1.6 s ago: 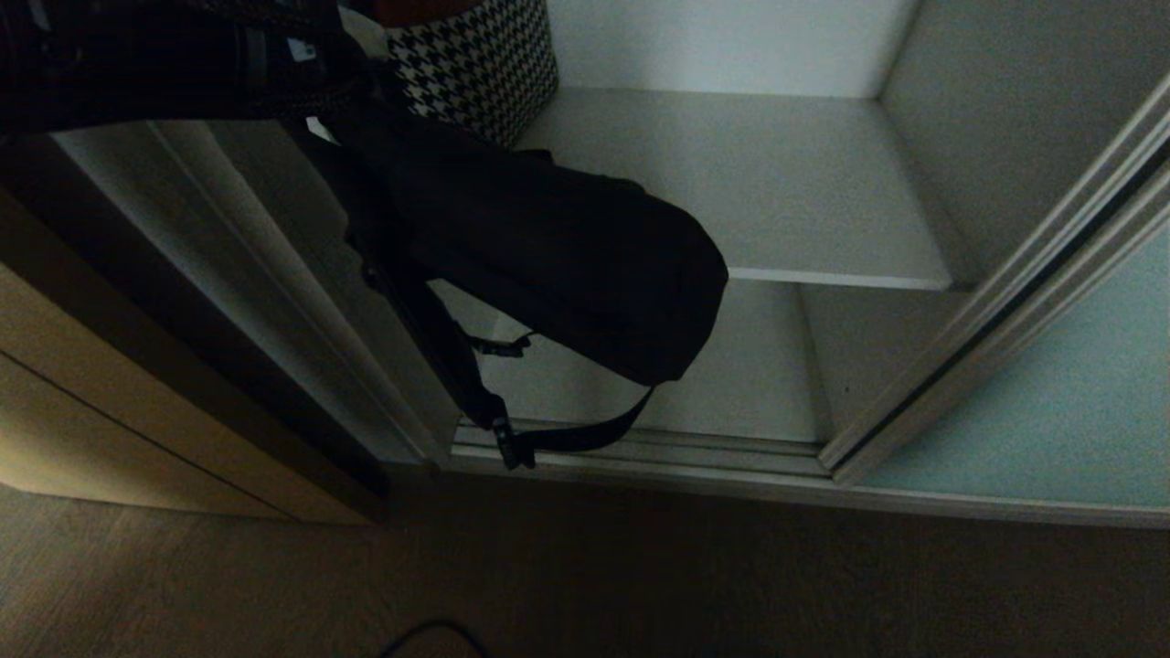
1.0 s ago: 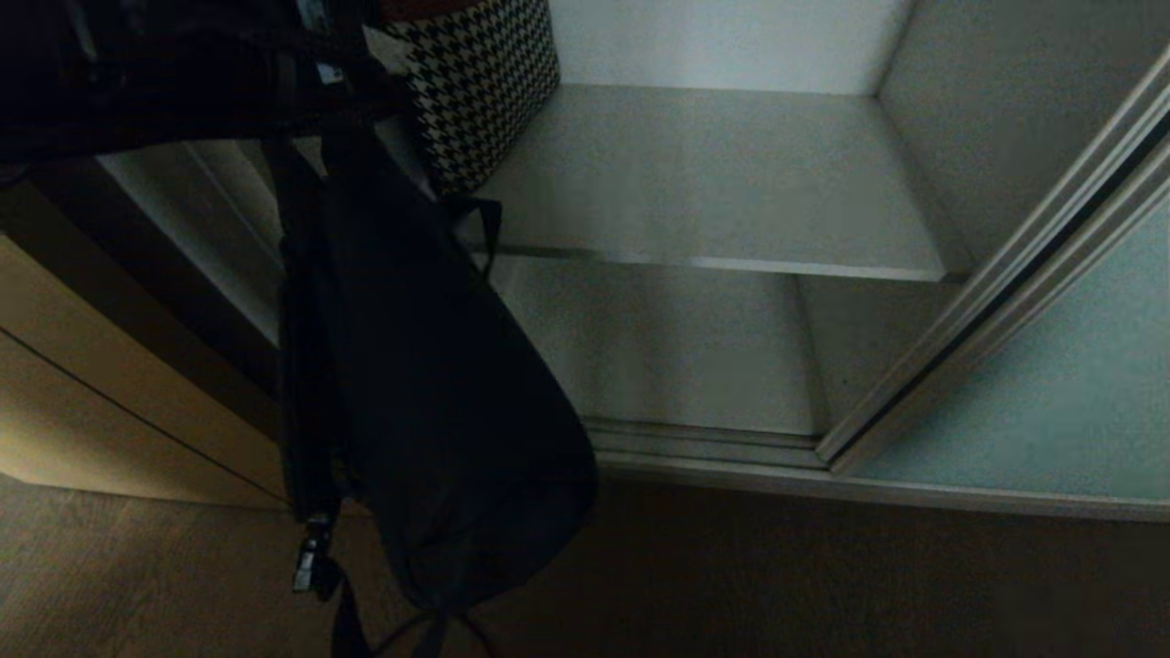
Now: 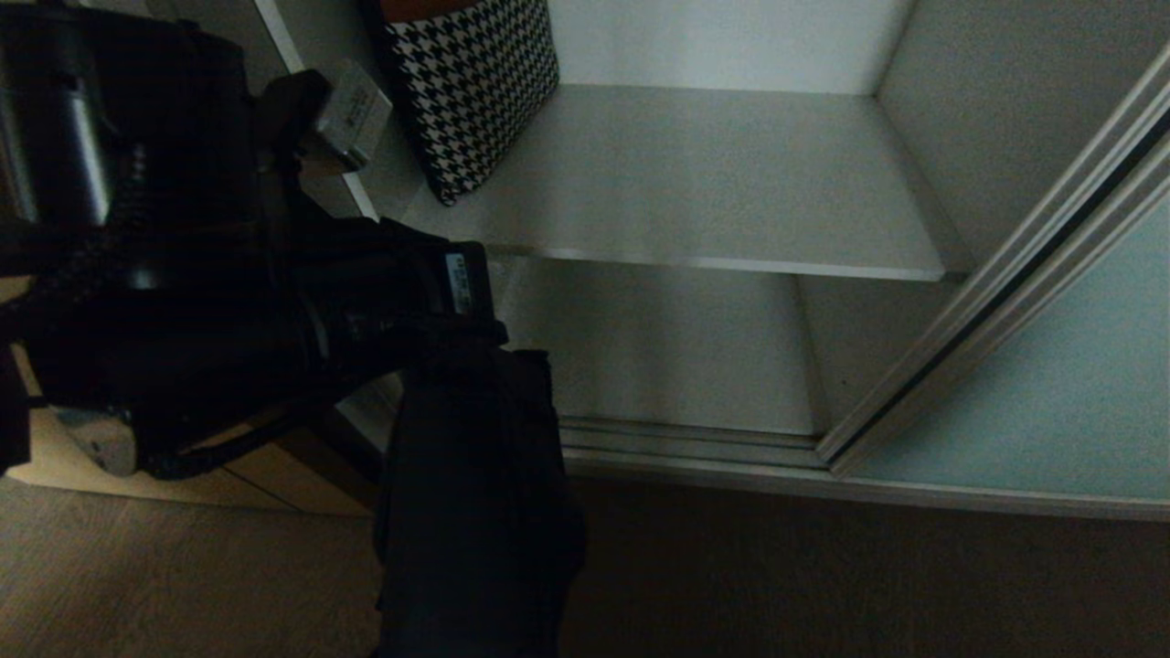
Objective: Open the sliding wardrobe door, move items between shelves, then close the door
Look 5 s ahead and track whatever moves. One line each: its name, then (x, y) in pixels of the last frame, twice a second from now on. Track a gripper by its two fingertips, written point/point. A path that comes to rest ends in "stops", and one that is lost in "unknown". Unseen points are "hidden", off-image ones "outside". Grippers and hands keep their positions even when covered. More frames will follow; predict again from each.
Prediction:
black shoulder bag: (479, 512) (513, 525) (544, 534) (552, 519) (544, 504) (520, 495) (547, 501) (579, 504) (600, 492) (602, 474) (599, 452)
black robot gripper: (510, 283)/(506, 344) (552, 327)/(547, 372) (589, 365)/(582, 396) (595, 357)/(586, 391) (592, 345)/(582, 386) (582, 335)/(574, 391) (611, 350)/(601, 403) (636, 351)/(639, 394) (628, 343)/(645, 379) (599, 331)/(622, 357) (578, 312)/(604, 333)

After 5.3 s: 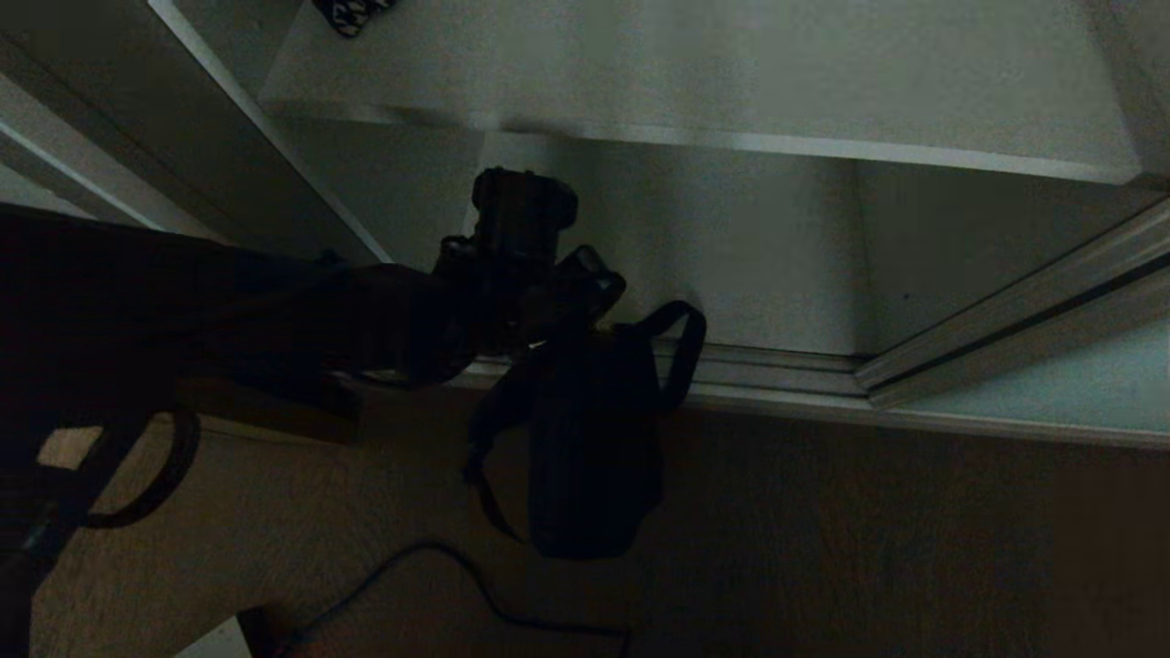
black shoulder bag: (594, 439) (571, 415) (551, 399) (537, 384) (528, 375) (530, 360) (533, 352) (537, 353) (539, 358) (542, 382) (545, 394)
black robot gripper: (570, 298)/(598, 318) (551, 268)/(578, 288) (538, 252)/(565, 271) (530, 242)/(558, 260) (523, 234)/(552, 249) (523, 227)/(552, 239) (526, 225)/(555, 238) (528, 227)/(558, 239) (532, 230)/(561, 243) (529, 252)/(558, 264) (523, 261)/(553, 272)

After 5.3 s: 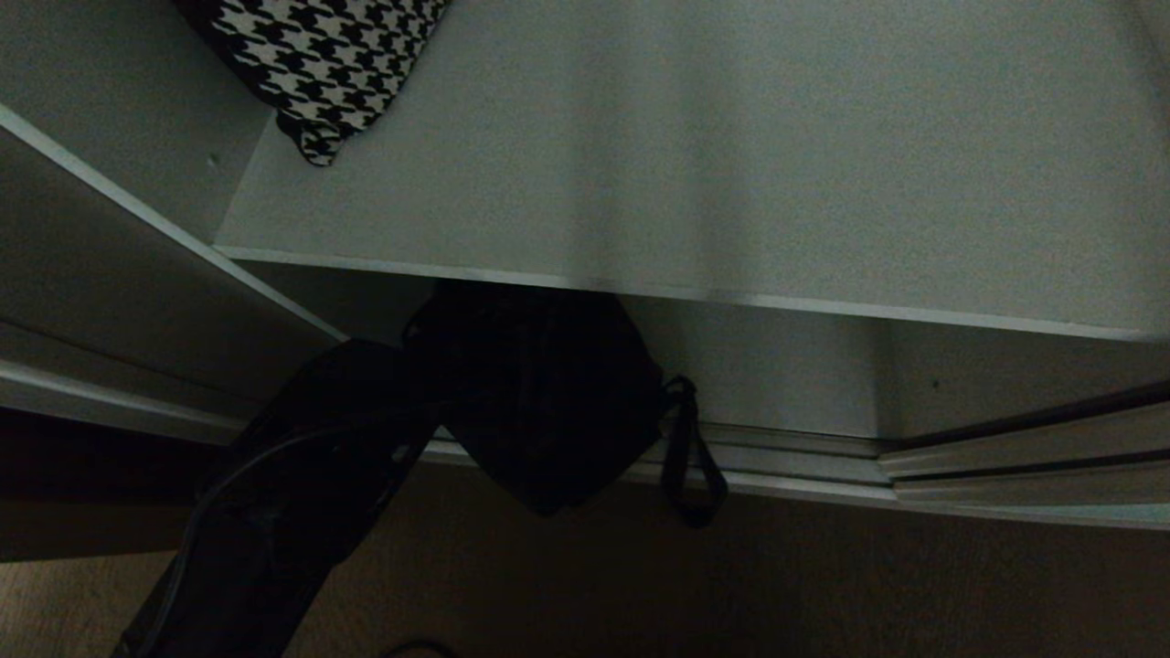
black shoulder bag: (545, 380) (543, 362) (543, 357) (543, 356) stops
black robot gripper: (517, 245)/(547, 256) (514, 234)/(544, 245) (517, 236)/(546, 247) (520, 243)/(549, 254) (523, 253)/(552, 264) (522, 254)/(553, 265) (520, 254)/(555, 265) (505, 250)/(574, 266) (490, 247)/(592, 268) (484, 246)/(596, 270) (481, 243)/(594, 268)

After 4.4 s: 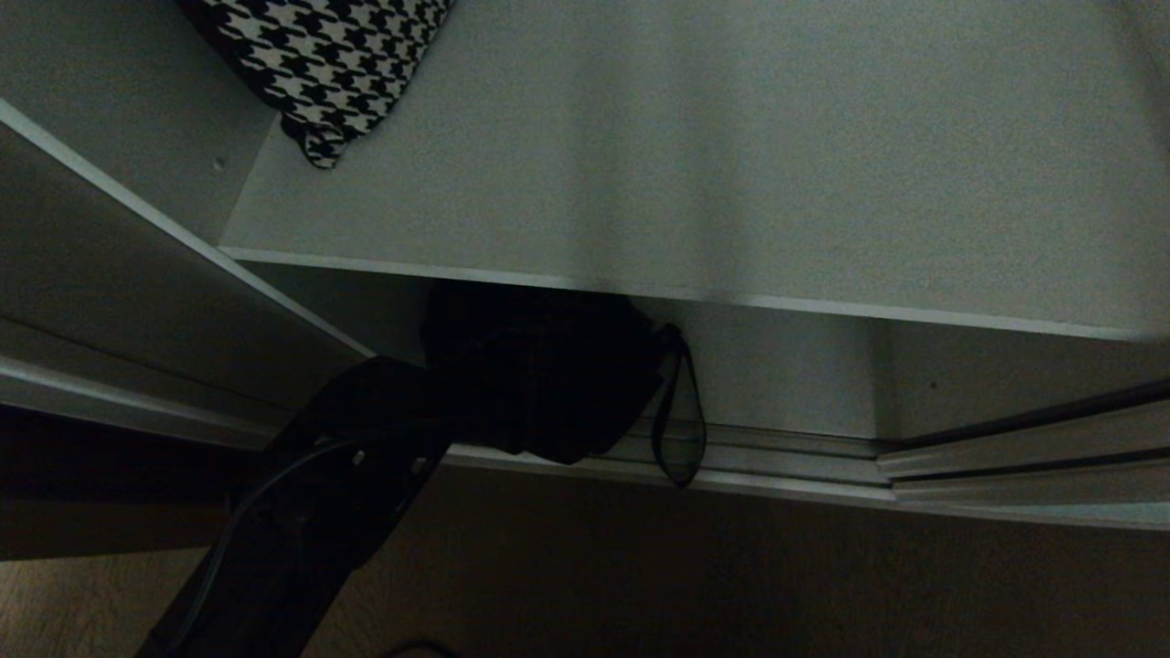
black shoulder bag: (543, 347) (543, 347) (543, 347) (543, 347) (543, 347) (543, 347) (543, 347) (543, 347) (543, 345) (543, 342) (541, 321)
black robot gripper: (484, 247)/(596, 271) (482, 244)/(594, 269) (479, 241)/(592, 267) (479, 244)/(595, 271) (487, 256)/(600, 285) (506, 283)/(609, 313) (525, 311)/(619, 340) (568, 358)/(628, 377) (586, 375)/(624, 387) (588, 372)/(613, 380) (579, 339)/(601, 347)

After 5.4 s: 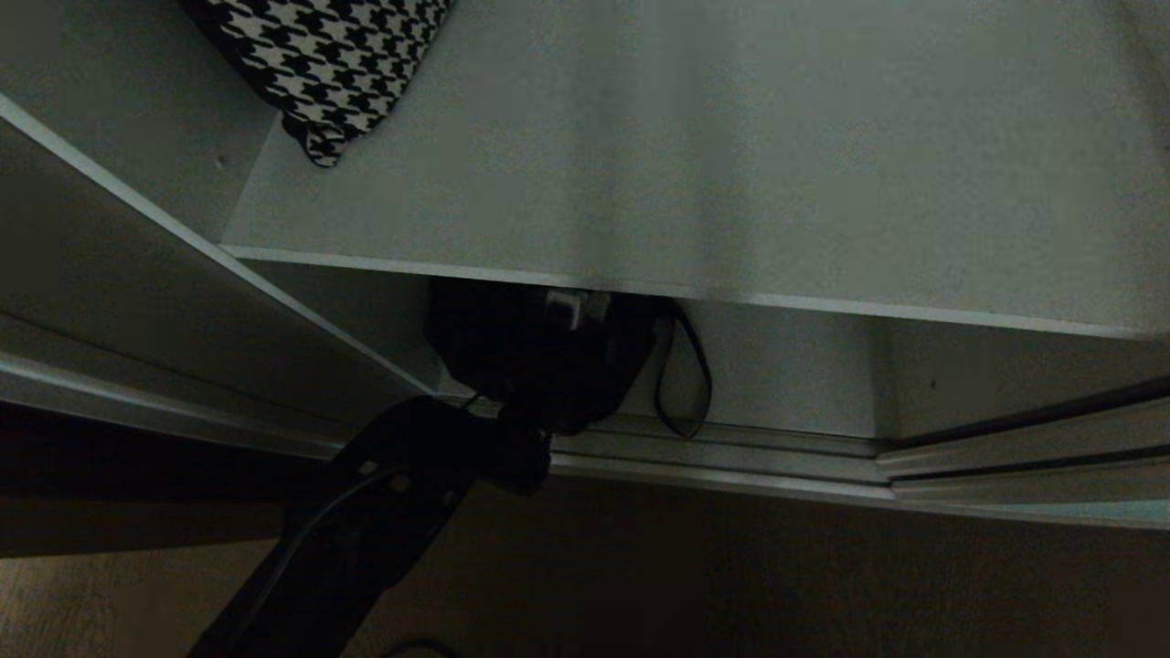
black shoulder bag: (543, 318) (543, 318) (543, 318) (543, 318) (543, 316) (545, 301) (546, 290) stops
black robot gripper: (576, 314)/(598, 322) (584, 328)/(606, 335) (572, 356)/(594, 363) (569, 379)/(590, 386) (570, 392)/(592, 400) (576, 361)/(598, 368) (582, 347)/(604, 355) (578, 358)/(603, 367) (526, 340)/(563, 386) (406, 315)/(448, 410) (249, 328)/(284, 454)

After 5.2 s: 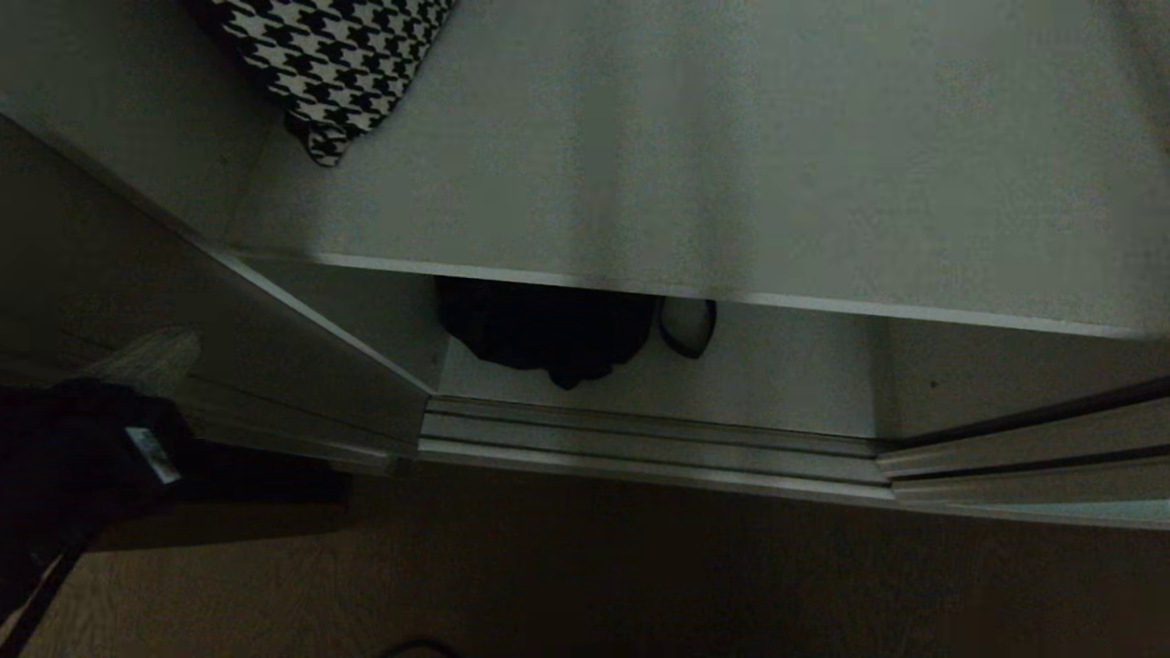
black shoulder bag: (547, 287) (547, 287) (547, 287) (547, 287) (547, 287) (547, 287) (547, 287) (547, 287) (548, 277) (550, 239) (548, 208)

